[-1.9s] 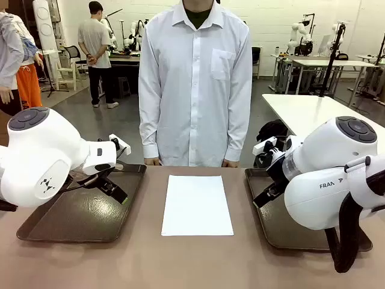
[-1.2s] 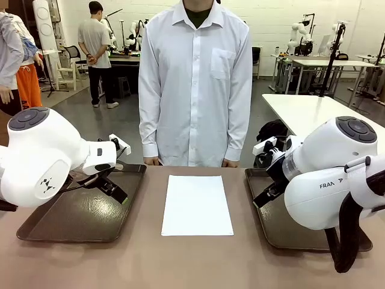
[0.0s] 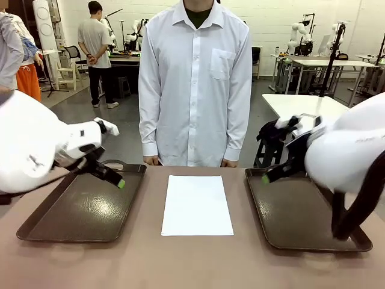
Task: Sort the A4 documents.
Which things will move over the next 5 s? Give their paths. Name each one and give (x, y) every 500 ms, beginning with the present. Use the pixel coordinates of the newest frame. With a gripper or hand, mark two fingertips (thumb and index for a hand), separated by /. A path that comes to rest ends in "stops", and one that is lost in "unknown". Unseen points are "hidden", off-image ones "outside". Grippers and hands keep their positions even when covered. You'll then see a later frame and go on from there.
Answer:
white A4 sheet: (197, 205) (197, 205) (197, 205) (197, 205) (197, 205) (197, 205) (197, 205) (192, 206) (189, 202) (207, 159) (208, 146)
left gripper: (123, 185)/(121, 180) (87, 158)/(75, 144) (73, 147)/(60, 130) (71, 144)/(57, 128) stops
right gripper: (263, 180)/(266, 175) (319, 163)/(330, 154) (356, 159)/(366, 146) (362, 158)/(372, 145) stops
hand on the left: (158, 167)/(153, 170) (158, 167)/(153, 171) (158, 168)/(153, 172) (158, 169)/(153, 172) (160, 168)/(155, 172) (163, 168)/(158, 172) (175, 176)/(163, 179) (176, 180)/(164, 181) (168, 173)/(163, 174) (177, 151)/(179, 155) (182, 143)/(179, 148)
hand on the right: (222, 168)/(227, 172) (222, 169)/(227, 173) (224, 170)/(228, 173) (224, 170)/(229, 173) (224, 170)/(229, 173) (223, 169)/(227, 172) (217, 165)/(220, 168) (214, 162)/(217, 164) (215, 157)/(217, 160) (224, 145)/(229, 151) (227, 145)/(233, 149)

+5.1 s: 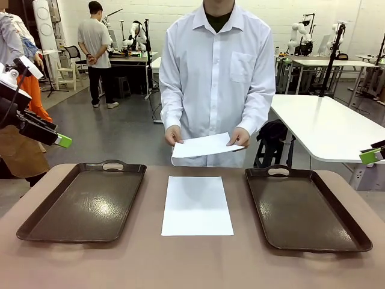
white A4 sheet: (208, 146) (204, 145) (201, 145) (192, 144) (189, 148) stops
right gripper: (362, 158)/(371, 145) (362, 158)/(371, 145) (362, 158)/(371, 145) (362, 158)/(371, 145) (362, 158)/(371, 145) (362, 158)/(371, 145) (357, 157)/(364, 146) (345, 155)/(346, 148) (300, 139)/(308, 149) (261, 140)/(267, 155) (241, 136)/(243, 156)
hand on the left: (182, 142)/(177, 147) (181, 140)/(176, 145) (180, 139)/(174, 143) (175, 138)/(168, 142) (171, 139)/(164, 143) (165, 142)/(158, 145) stops
hand on the right: (227, 145)/(233, 149) (254, 155)/(265, 162) (280, 164)/(297, 174) (295, 170)/(317, 181) (290, 166)/(311, 178) (286, 165)/(306, 176) (284, 164)/(304, 175) stops

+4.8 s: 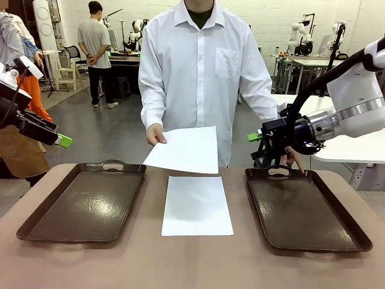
right gripper: (248, 138)/(251, 157) (230, 134)/(230, 155) (218, 136)/(219, 158) (209, 136)/(212, 159) (206, 136)/(209, 159) (204, 138)/(207, 157) (203, 142)/(204, 153) (202, 146)/(203, 148) stops

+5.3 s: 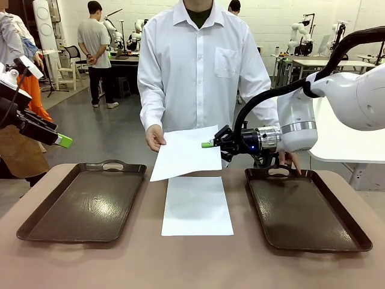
white A4 sheet: (188, 152) (196, 159) (227, 158) (262, 170) (279, 181) (288, 189) (288, 194) (290, 198) (292, 202) stops
right gripper: (202, 145)/(202, 148) (206, 147)/(207, 149) (231, 142)/(231, 144) (263, 150)/(263, 152) (282, 161)/(282, 163) (290, 170)/(291, 173) (295, 178)/(295, 180) (298, 185)/(299, 188) (301, 191)/(302, 193) (301, 192)/(303, 195) (300, 191)/(308, 198)
hand on the left: (165, 144)/(161, 151) (166, 144)/(167, 155) (169, 151)/(170, 156) (160, 165)/(157, 169) (162, 169)/(157, 173) stops
hand on the right: (282, 164)/(301, 174) (283, 164)/(302, 174) (284, 165)/(302, 174) (284, 164)/(303, 174) (285, 164)/(303, 173) (285, 164)/(303, 171) (285, 163)/(303, 167) (286, 162)/(302, 164) (286, 161)/(300, 163) (274, 157)/(283, 163) (241, 161)/(246, 163)

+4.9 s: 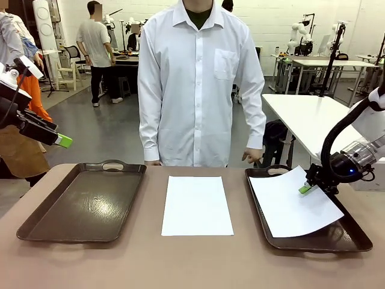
right gripper: (300, 191)/(305, 197) (304, 188)/(321, 200) (307, 185)/(330, 203) (308, 184)/(331, 204) (308, 184)/(331, 204) (308, 184)/(331, 204) (310, 181)/(332, 198) (318, 167)/(338, 173) (342, 155)/(348, 147) (350, 147)/(347, 136) (346, 145)/(340, 137)
hand on the right: (243, 160)/(249, 163) (231, 164)/(236, 167) (228, 165)/(231, 168) stops

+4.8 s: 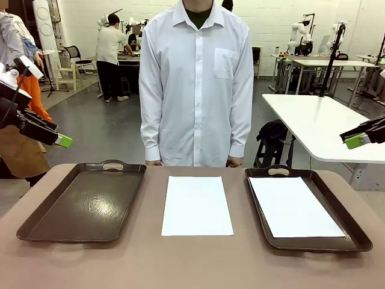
white A4 sheet: (197, 206) (197, 206) (197, 206) (197, 206) (196, 206) (196, 206) (196, 195) (198, 172) (200, 148) stops
hand on the left: (160, 170)/(155, 173) (160, 170)/(156, 173) (162, 169)/(157, 174) (170, 167)/(162, 176) (177, 171)/(165, 181) (177, 181)/(165, 183) (174, 173)/(165, 173) (177, 156)/(168, 158) (180, 139)/(171, 142) (177, 139)/(169, 142) (174, 139)/(166, 143)
hand on the right: (227, 166)/(231, 169) (228, 166)/(231, 169) (226, 165)/(230, 168) (219, 159)/(223, 162) (212, 153)/(217, 157) (211, 151)/(216, 155) (216, 150)/(220, 154) (221, 144)/(226, 148) (226, 139)/(232, 142) (229, 141)/(236, 145) (233, 143)/(239, 147)

